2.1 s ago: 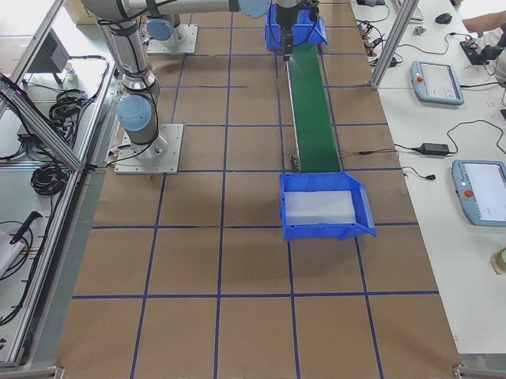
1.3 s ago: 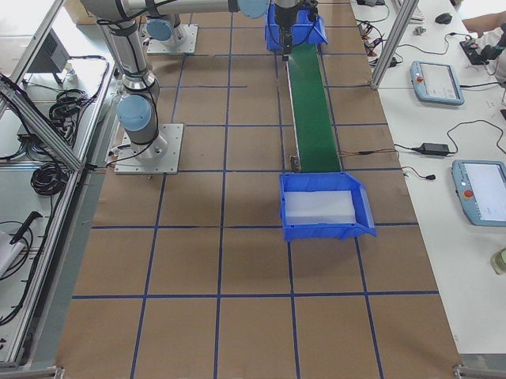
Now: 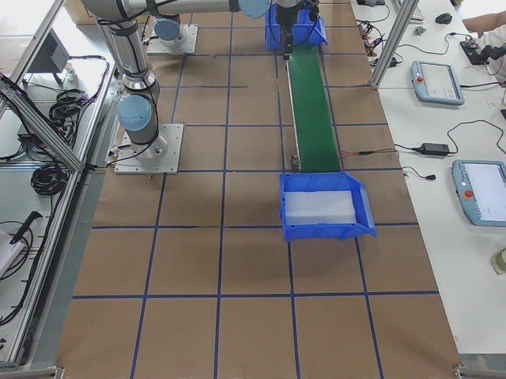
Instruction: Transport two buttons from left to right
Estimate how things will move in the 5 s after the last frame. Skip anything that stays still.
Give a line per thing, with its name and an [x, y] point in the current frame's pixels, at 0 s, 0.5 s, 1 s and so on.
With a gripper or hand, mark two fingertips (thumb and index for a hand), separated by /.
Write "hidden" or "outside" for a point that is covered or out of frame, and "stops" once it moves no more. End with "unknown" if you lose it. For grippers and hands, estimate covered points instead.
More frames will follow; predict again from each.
yellow-capped push button: hidden hidden hidden hidden hidden hidden hidden [300, 30] [302, 45] [304, 57] [304, 60]
right gripper: [293, 23]/[293, 19] [292, 22]/[292, 18] [292, 22]/[292, 18] [292, 23]/[292, 19] [292, 23]/[292, 19] [292, 24]/[292, 20] [295, 26]/[295, 22] [298, 32]/[298, 27] [301, 47]/[301, 42] [303, 55]/[303, 49] [299, 40]/[299, 35]

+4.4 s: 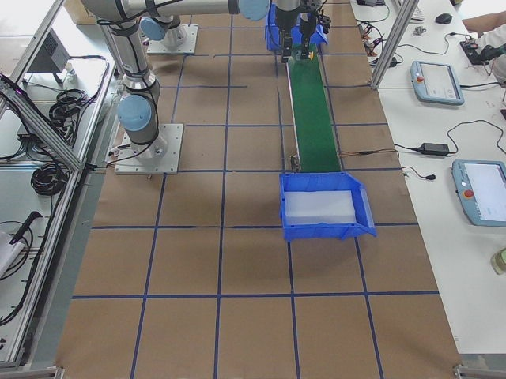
yellow-capped push button: [304, 56] [304, 59] [304, 62] [305, 64] [305, 66] [305, 68] [306, 69] [306, 71] [306, 73] stops
red-capped push button: hidden hidden hidden hidden hidden hidden hidden hidden [298, 18] [299, 25] [303, 46]
right gripper: [304, 58]/[304, 53] [300, 44]/[300, 39] [296, 30]/[296, 25] [295, 24]/[295, 20] [295, 21]/[295, 17] [295, 20]/[295, 16] [294, 22]/[294, 18] [294, 23]/[294, 19] [297, 21]/[297, 17] [301, 27]/[301, 22] [304, 49]/[304, 44]

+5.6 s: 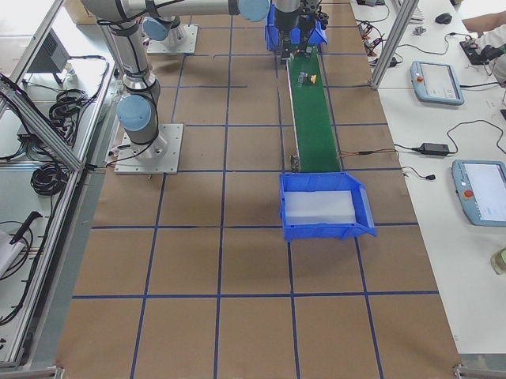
yellow-capped push button: [308, 79] [308, 81] [308, 82] [308, 84] [308, 85] [308, 87] [309, 89] [309, 91] [309, 93] stops
red-capped push button: [303, 52] [303, 53] [304, 55] [304, 56] [304, 58] [305, 59] [305, 61] [305, 63] [305, 65] stops
right gripper: [303, 54]/[303, 48] [299, 40]/[299, 35] [295, 27]/[295, 22] stops

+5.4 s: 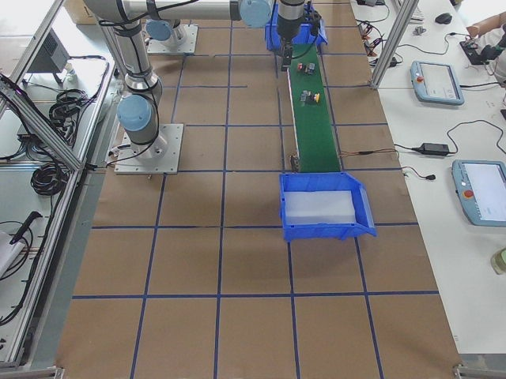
yellow-capped push button: [310, 97] [310, 99] [310, 101] [311, 103] [311, 105] [312, 108] [314, 110] [317, 112] [321, 114] [321, 136] [318, 174]
left gripper: [285, 71]/[285, 65] [294, 84]/[294, 77] [303, 97]/[303, 89] [311, 109]/[311, 100] [311, 111]/[311, 102] [312, 112]/[312, 104] [315, 114]/[315, 107] [318, 116]/[318, 109] [322, 118]/[322, 112] [323, 140]/[323, 133] [321, 178]/[321, 171]

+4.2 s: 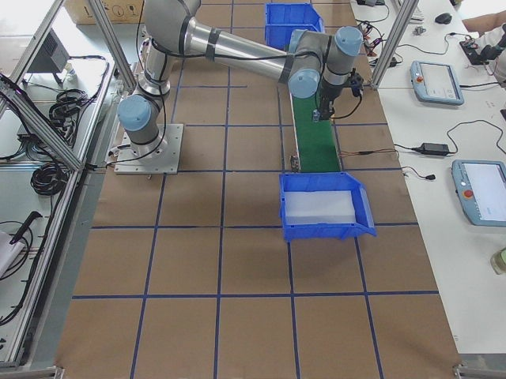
yellow-capped push button: [323, 115] [320, 153] [317, 181] [315, 186] [312, 191] stops
red-capped push button: hidden hidden hidden hidden hidden [310, 92] hidden [311, 98] [312, 99] [312, 102] [313, 103]
left gripper: [324, 119]/[324, 113] [322, 157]/[322, 151] [321, 186]/[321, 179] [325, 194]/[324, 185] [329, 203]/[327, 192] [333, 181]/[329, 168] [334, 140]/[328, 126] [328, 120]/[323, 108] [324, 111]/[320, 101] [322, 109]/[319, 101] [320, 107]/[318, 100]

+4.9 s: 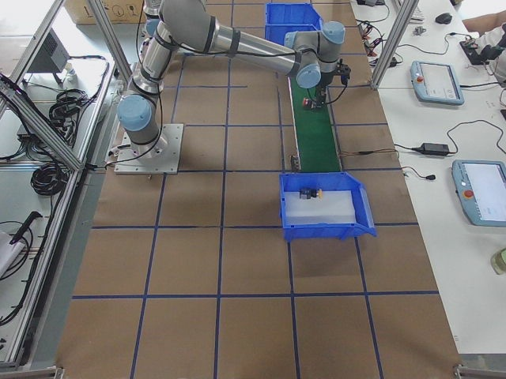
red-capped push button: [312, 103] [318, 103] [323, 102] [327, 118] [329, 154] [330, 181] [330, 198] [331, 205] stops
left gripper: [319, 107]/[318, 100] [324, 106]/[323, 100] [329, 106]/[327, 100] [333, 123]/[331, 116] [337, 159]/[334, 153] [338, 186]/[336, 179] [338, 203]/[336, 196] [341, 209]/[337, 200] [344, 212]/[338, 201] [349, 204]/[342, 192] [321, 125]/[315, 111]
person's hand: outside outside outside [486, 15]/[481, 11] [477, 30]/[470, 25] [477, 34]/[470, 29] [485, 26]/[481, 23] [485, 27]/[481, 25] [482, 30]/[477, 28] [475, 25]/[469, 19] [478, 20]/[473, 14]

